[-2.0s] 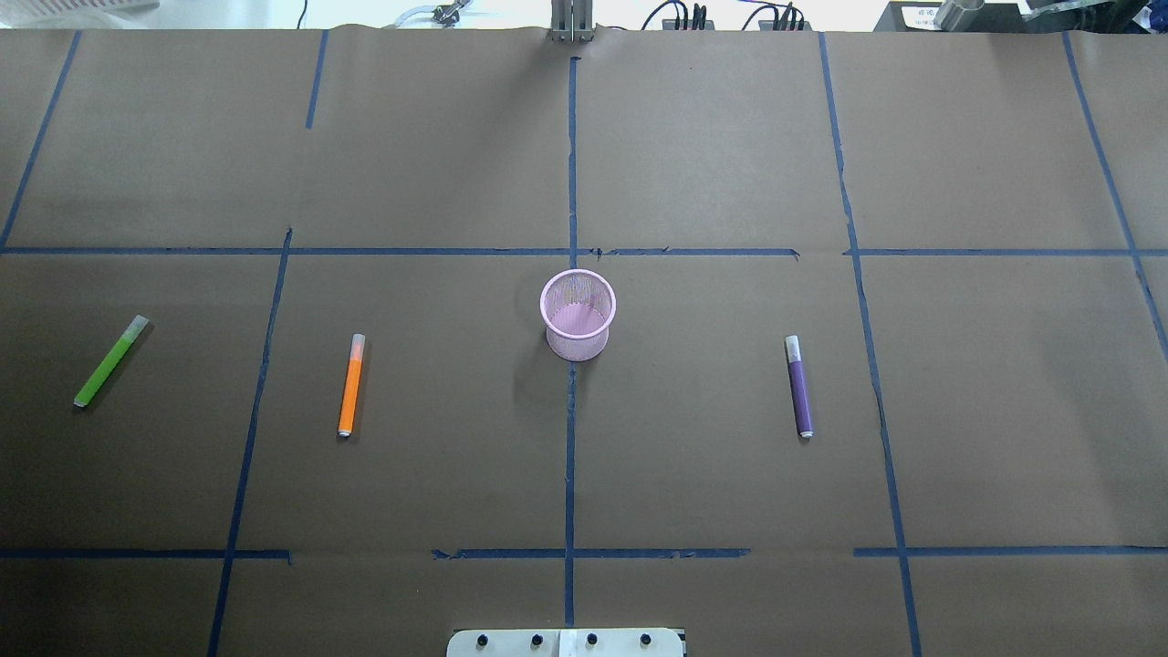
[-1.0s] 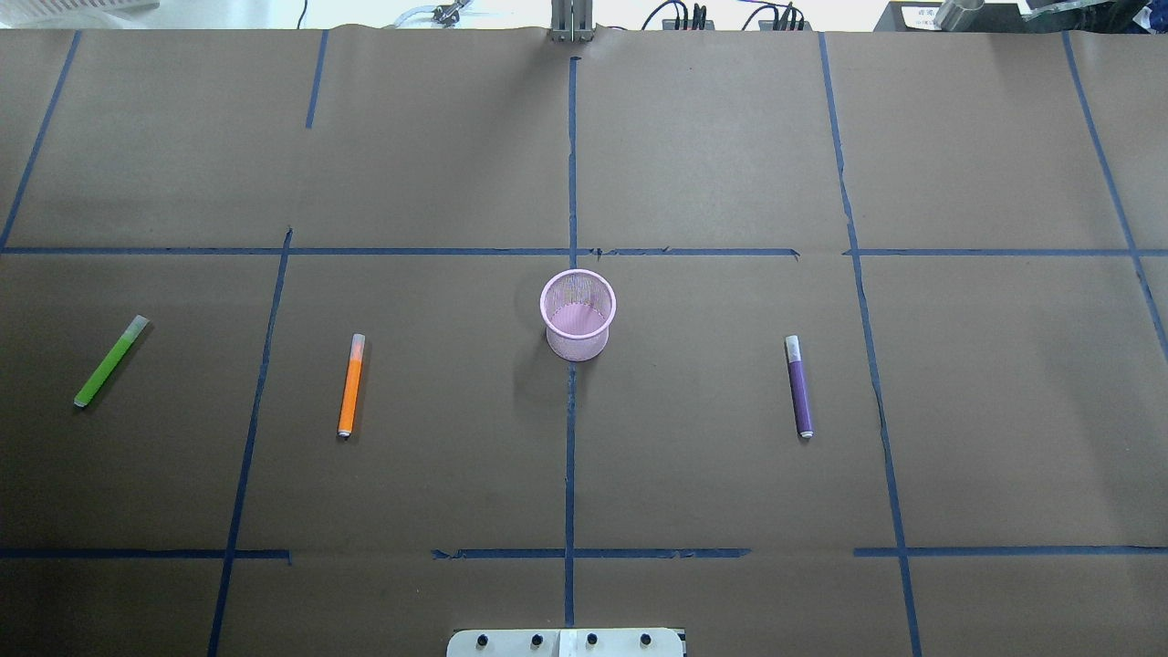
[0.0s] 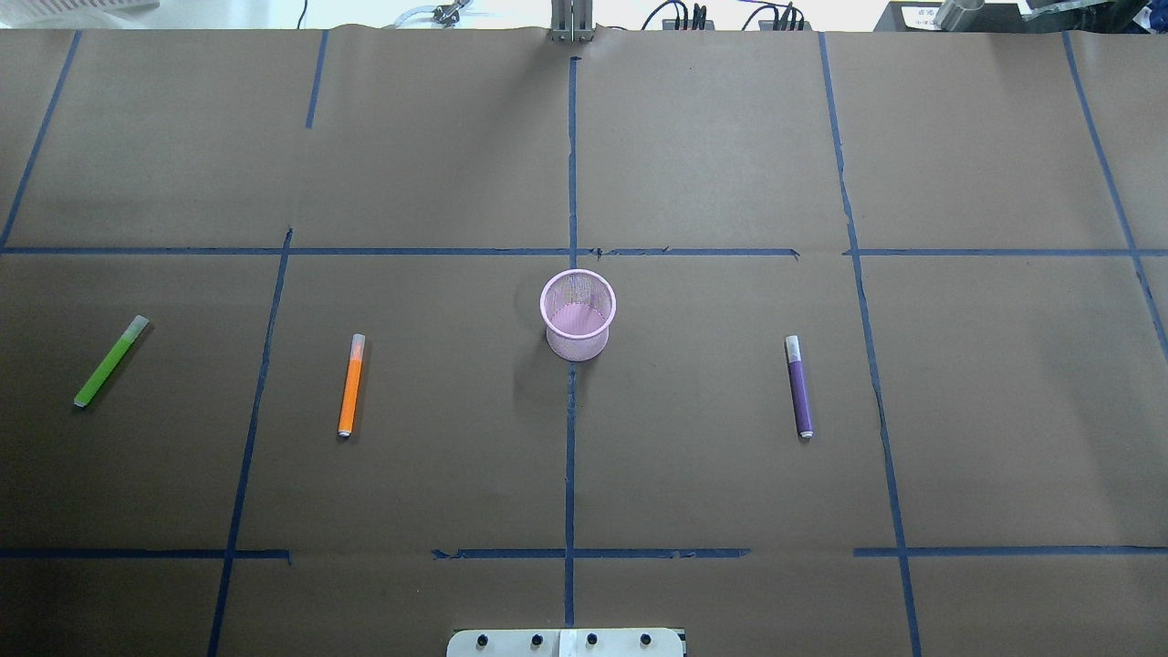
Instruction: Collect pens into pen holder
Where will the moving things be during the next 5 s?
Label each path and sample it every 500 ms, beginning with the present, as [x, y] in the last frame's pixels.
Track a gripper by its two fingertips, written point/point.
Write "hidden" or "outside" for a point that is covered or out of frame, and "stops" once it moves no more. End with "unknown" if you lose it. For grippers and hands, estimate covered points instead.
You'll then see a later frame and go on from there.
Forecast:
green pen: [111, 361] [111, 361] [111, 361] [111, 361] [111, 361] [111, 361] [111, 361] [111, 361] [140, 334] [217, 277] [351, 240]
robot's left gripper: outside outside [18, 302]/[64, 334] [70, 310]/[113, 344] [92, 318]/[132, 351] [100, 328]/[133, 356] [104, 335]/[133, 359] [112, 342]/[131, 358] [146, 324]/[154, 331] [234, 245]/[244, 251] [377, 214]/[390, 220]

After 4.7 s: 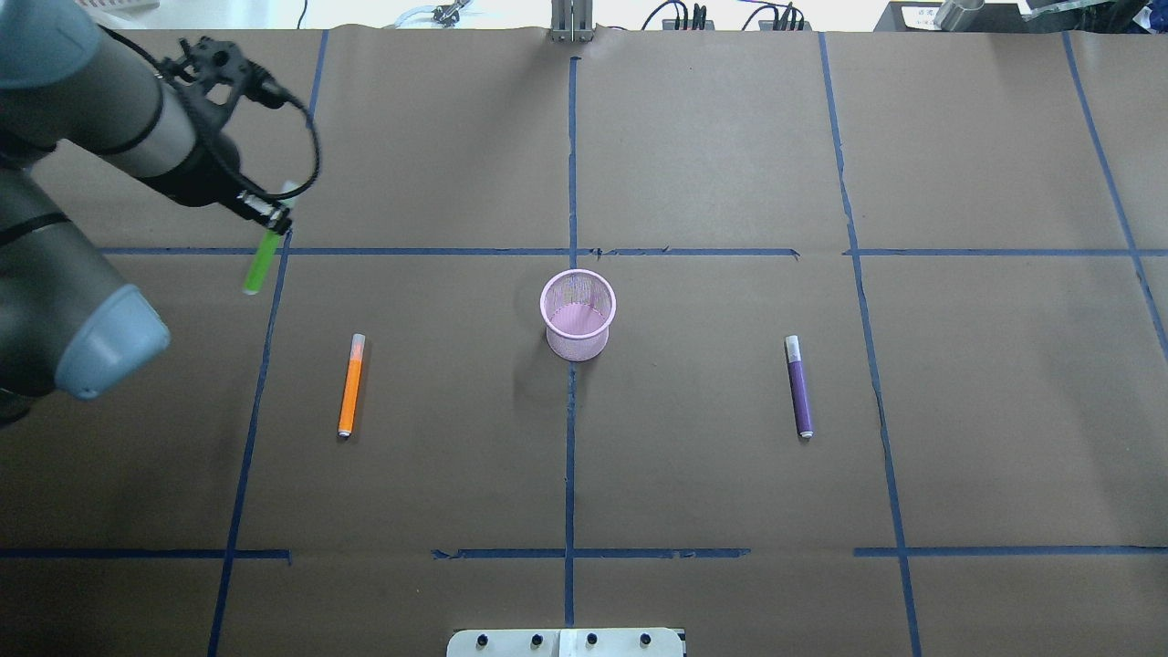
green pen: [270, 239] [422, 240] [525, 249] hidden hidden [586, 303] stops
robot's left gripper: [299, 216]/[310, 223] [440, 224]/[453, 229] [552, 232]/[566, 236] [567, 248]/[581, 252] [551, 250]/[609, 264] [532, 231]/[608, 247] [519, 230]/[594, 245] stops

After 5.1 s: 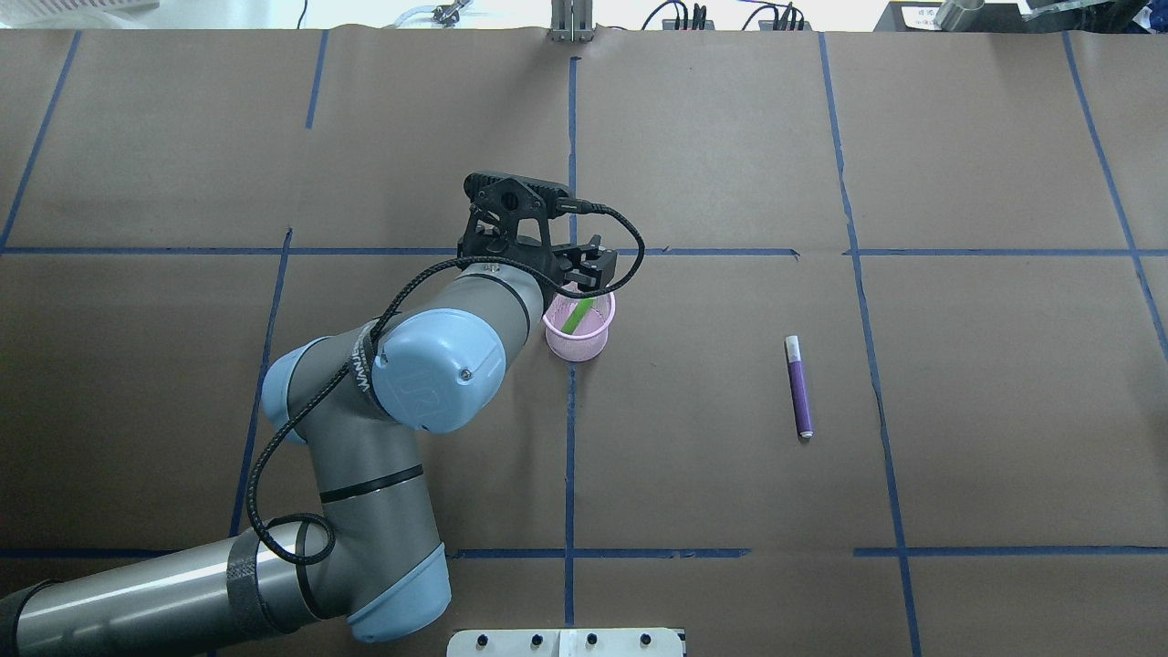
yellow pen: hidden hidden [1157, 305] [1007, 248] [784, 233] [639, 224] [594, 236] [588, 258] [585, 279] [582, 300] [582, 303]
robot's left gripper: [517, 228]/[592, 243] [517, 228]/[592, 243] [521, 226]/[596, 240] [523, 221]/[598, 235] [470, 201]/[542, 213] [407, 204]/[474, 213] [391, 215]/[458, 225] [385, 225]/[451, 234] [371, 233]/[437, 242] [366, 251]/[431, 259] [340, 323]/[407, 330]
robot's right gripper: outside outside outside [997, 248]/[1009, 244] [763, 219]/[776, 218] [618, 219]/[633, 219] [586, 218]/[601, 219] [570, 255]/[584, 256] [574, 261]/[588, 262] [556, 259]/[605, 261] [573, 247]/[653, 253]

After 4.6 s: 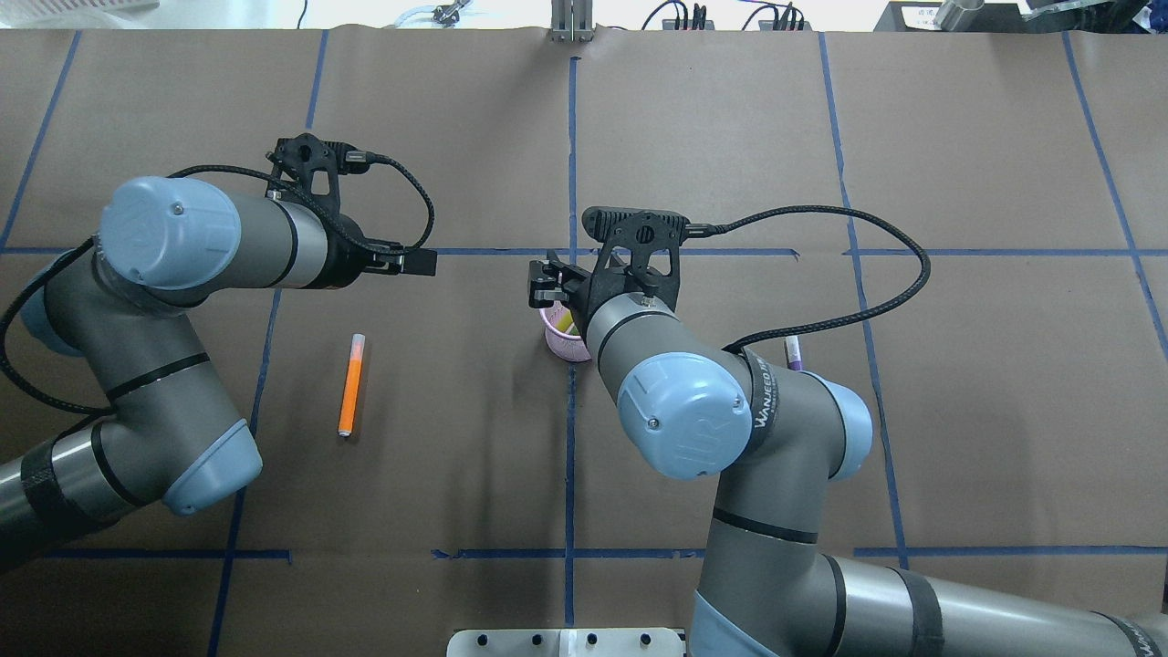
orange pen: [352, 385] [352, 385] [352, 385] [352, 385] [352, 385] [352, 385] [357, 380] [418, 324] [492, 280] [543, 257] [566, 264]
robot's left gripper: [364, 261]/[429, 269] [336, 329]/[403, 337] [320, 356]/[381, 366] [323, 353]/[377, 360] [337, 357]/[368, 361] [342, 362]/[364, 365] [356, 362]/[367, 364] [417, 305]/[429, 307] [483, 238]/[495, 242] [544, 227]/[557, 230] [565, 239]/[578, 243]
robot's right gripper: [551, 258]/[609, 261] [583, 244]/[664, 251] [641, 234]/[722, 245] [651, 237]/[731, 248] [650, 238]/[730, 249] [649, 237]/[729, 249] [650, 236]/[730, 248] [652, 229]/[734, 241] [665, 224]/[747, 237] [677, 219]/[759, 233] [692, 220]/[774, 235]

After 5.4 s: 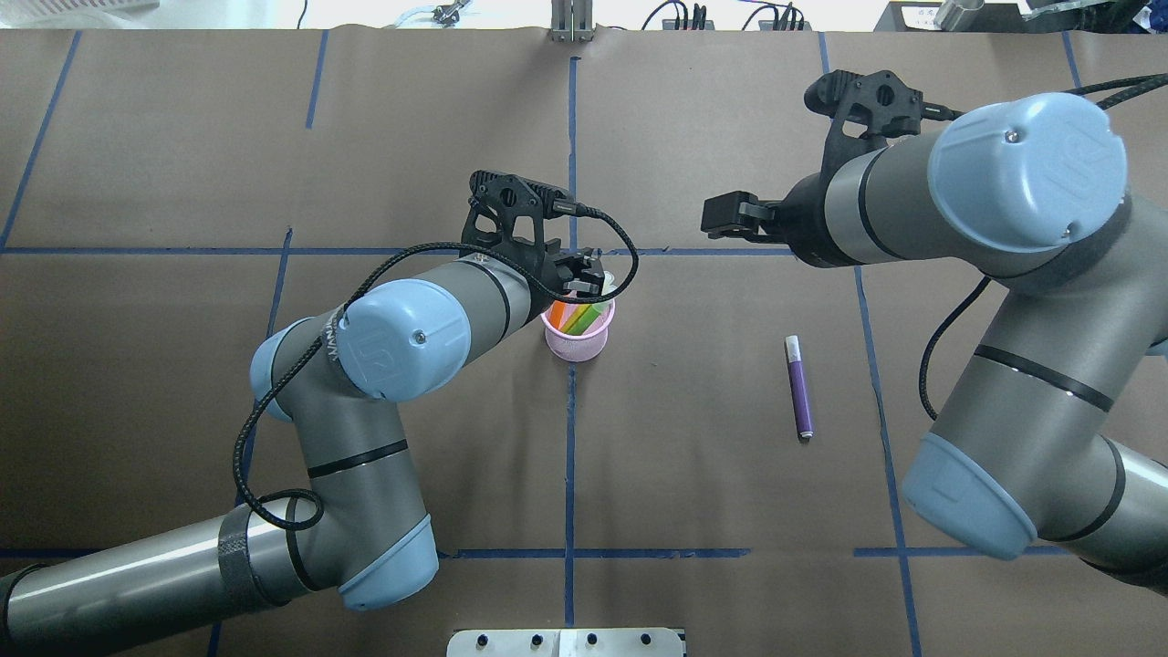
purple pen: [799, 385] [799, 385] [799, 385] [799, 385] [799, 385] [799, 385] [799, 385] [793, 375] [774, 357] [707, 314] [640, 271]
robot's left gripper: [558, 248]/[586, 256] [530, 236]/[598, 254] [501, 233]/[572, 245] [491, 239]/[562, 246] [490, 238]/[560, 245] [488, 237]/[558, 244] [485, 238]/[555, 244] [461, 241]/[532, 247] [434, 243]/[505, 248] [376, 254]/[446, 261] [354, 258]/[423, 263]
robot's right gripper: [714, 230]/[794, 245] [745, 267]/[817, 278] [763, 307]/[829, 313] [763, 326]/[824, 333] [761, 353]/[819, 359] [771, 368]/[821, 373] [787, 375]/[806, 376] [782, 367]/[796, 368] [772, 343]/[786, 344] [712, 276]/[727, 279] [632, 238]/[647, 240]

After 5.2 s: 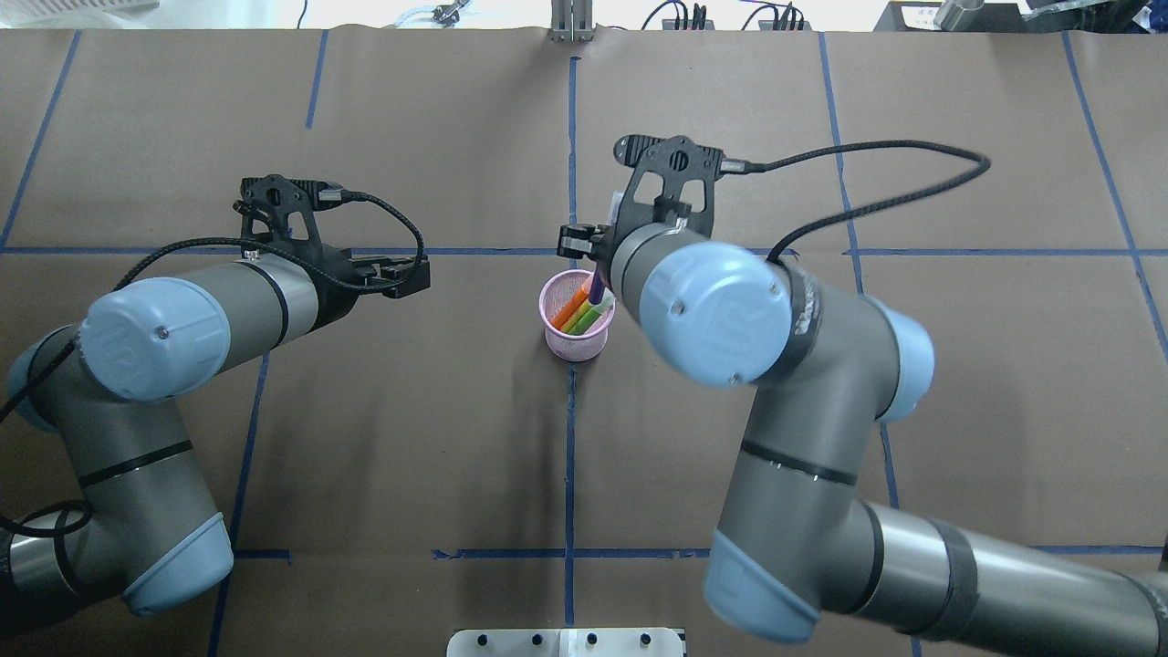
purple pen: [608, 250] [593, 268] hidden [562, 296] stops
robot's left gripper: [353, 258]/[422, 263] [353, 258]/[422, 264] [353, 257]/[423, 263] [330, 260]/[399, 271] [214, 266]/[279, 290] [80, 250]/[143, 269] outside/[9, 232] outside outside outside outside
robot's right gripper: [603, 236]/[618, 238] [586, 252]/[601, 254] [574, 255]/[597, 257] [560, 251]/[629, 258] [675, 231]/[750, 239] [872, 236]/[943, 232] [1046, 226]/[1118, 217] outside outside stops

